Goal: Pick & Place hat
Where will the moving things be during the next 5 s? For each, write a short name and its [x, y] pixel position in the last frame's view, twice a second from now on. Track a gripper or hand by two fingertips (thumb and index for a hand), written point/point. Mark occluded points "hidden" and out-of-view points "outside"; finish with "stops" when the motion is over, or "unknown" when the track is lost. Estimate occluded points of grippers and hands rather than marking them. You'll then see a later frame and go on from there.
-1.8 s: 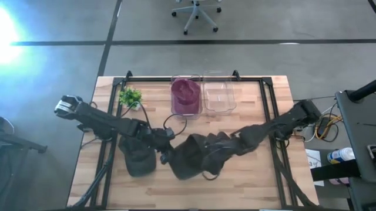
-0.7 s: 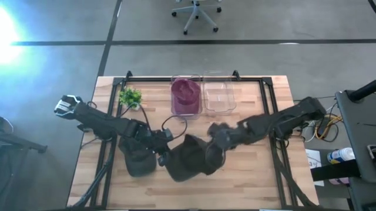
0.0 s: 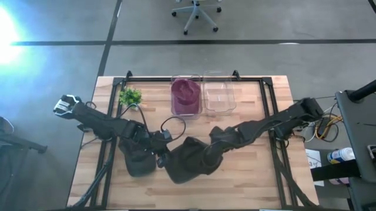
black baseball cap: [191, 159] [188, 158] [187, 158] [188, 153] [188, 152] [189, 151] [189, 152] [189, 151] [192, 148] [193, 146] [194, 144]
robot's left gripper: [173, 155]/[173, 155] [174, 153]/[174, 153] [175, 151]/[175, 151] [176, 147]/[176, 147] [175, 146]/[175, 146] [177, 147]/[177, 147] [178, 147]/[178, 147] [176, 146]/[176, 146] [178, 144]/[178, 145] [177, 139]/[177, 139] [180, 138]/[180, 138]
robot's right gripper: [212, 150]/[215, 147] [193, 158]/[195, 155] [185, 162]/[187, 159] [190, 158]/[192, 155] [203, 146]/[206, 141] [204, 154]/[207, 150] [198, 158]/[200, 155] [193, 158]/[195, 155] [213, 150]/[215, 147] [212, 148]/[215, 149] [209, 144]/[213, 145]

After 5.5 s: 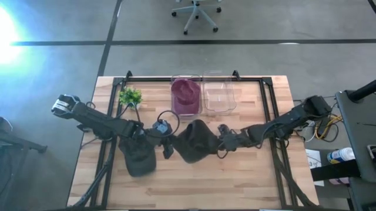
robot's left gripper: [180, 138]/[180, 138] [180, 140]/[180, 140] [179, 140]/[180, 140] [180, 138]/[180, 138] [178, 137]/[178, 137] [178, 139]/[179, 140] [172, 143]/[177, 148] [171, 142]/[174, 149] [178, 139]/[180, 145] [184, 154]/[186, 160] [170, 155]/[171, 162]
robot's right gripper: [204, 145]/[207, 146] [197, 142]/[202, 141] [203, 147]/[210, 142] [208, 143]/[215, 136] [219, 144]/[228, 138] [213, 148]/[221, 142] [211, 149]/[219, 144] [199, 155]/[207, 150] [188, 152]/[197, 148] [193, 156]/[202, 151] [190, 155]/[198, 148]

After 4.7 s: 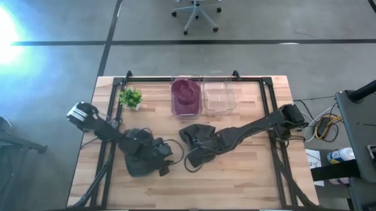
black baseball cap: [198, 143] [200, 141] [202, 139] [200, 139] [195, 142] [192, 150] [190, 158] [189, 161] [189, 163] stops
robot's left gripper: [173, 155]/[175, 162] [169, 154]/[171, 161] [168, 153]/[169, 160] [167, 153]/[169, 161] [167, 153]/[168, 160] [163, 145]/[164, 152] [163, 147]/[165, 154] [166, 163]/[169, 169] [167, 166]/[170, 172] [165, 149]/[169, 155] [169, 147]/[173, 151]
robot's right gripper: [194, 157]/[202, 151] [187, 154]/[195, 148] [190, 148]/[198, 141] [194, 145]/[196, 143] [191, 148]/[191, 148] [192, 158]/[192, 158] [196, 156]/[196, 156] [198, 157]/[200, 156] [199, 159]/[203, 153] [207, 167]/[209, 159] [202, 178]/[204, 170]

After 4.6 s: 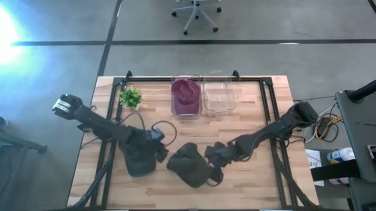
black baseball cap: [189, 165] [188, 165] [187, 165] [186, 164] [186, 162] [187, 161] [187, 160] [187, 159] [187, 159] [188, 159] [191, 146]
robot's left gripper: [166, 146]/[169, 151] [170, 148]/[173, 152] [174, 154]/[177, 158] [177, 154]/[179, 158] [178, 149]/[179, 151] [182, 152]/[182, 152] [181, 150]/[182, 151] [179, 144]/[182, 150] [182, 148]/[184, 154] [185, 154]/[185, 154] [190, 146]/[190, 146]
robot's right gripper: [207, 171]/[208, 163] [201, 179]/[204, 170] [200, 178]/[203, 169] [198, 171]/[201, 164] [201, 171]/[203, 164] [201, 169]/[203, 161] [202, 168]/[204, 160] [202, 168]/[204, 160] [201, 168]/[203, 160] [201, 168]/[203, 160] [217, 161]/[221, 154]

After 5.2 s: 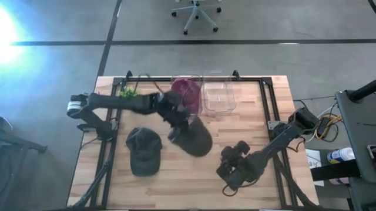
black baseball cap: [192, 137] [208, 88] [209, 92] [211, 96] [212, 95] stops
hand on the left: outside outside outside outside outside [201, 207]/[200, 199] [204, 202]/[201, 196] [203, 205]/[202, 198] [202, 208]/[202, 201] [205, 209]/[201, 203] [194, 210]/[191, 206]
robot's left gripper: [194, 135]/[194, 135] [211, 85]/[211, 85] [215, 79]/[215, 79] [209, 104]/[209, 104] [216, 93]/[216, 94] [216, 90]/[215, 91] [220, 88]/[220, 89] [214, 82]/[214, 86] [214, 77]/[216, 82] [216, 79]/[218, 85] [208, 75]/[210, 83]
robot's right gripper: [221, 158]/[226, 151] [229, 140]/[237, 135] [237, 129]/[245, 125] [238, 127]/[246, 125] [236, 129]/[243, 126] [234, 130]/[242, 127] [234, 130]/[242, 127] [230, 129]/[238, 126] [228, 128]/[235, 125] [229, 128]/[235, 124] [233, 125]/[240, 122]

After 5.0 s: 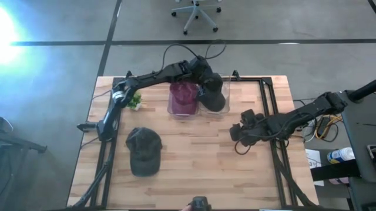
black baseball cap: [212, 93] [212, 93] [214, 92] [216, 90] [222, 88] [221, 87] stops
hand on the left: [194, 210]/[191, 206] outside outside [191, 205]/[193, 197] [199, 201]/[203, 194] [199, 195]/[199, 188] outside outside outside [194, 208]/[195, 201] [192, 208]/[194, 200]
robot's left gripper: [208, 75]/[210, 83] [196, 84]/[199, 92] [205, 87]/[206, 93] [207, 85]/[207, 87] [216, 81]/[216, 83] [213, 76]/[214, 78] [206, 68]/[207, 69] [204, 86]/[205, 87] [204, 80]/[204, 82] [211, 79]/[211, 80] [213, 80]/[214, 82]
robot's right gripper: [233, 125]/[240, 122] [233, 123]/[239, 119] [233, 123]/[239, 119] [232, 122]/[238, 119] [231, 121]/[237, 118] [229, 122]/[236, 119] [232, 107]/[239, 105] [237, 79]/[245, 78] [222, 78]/[228, 74] [224, 76]/[229, 72] [225, 79]/[231, 75]

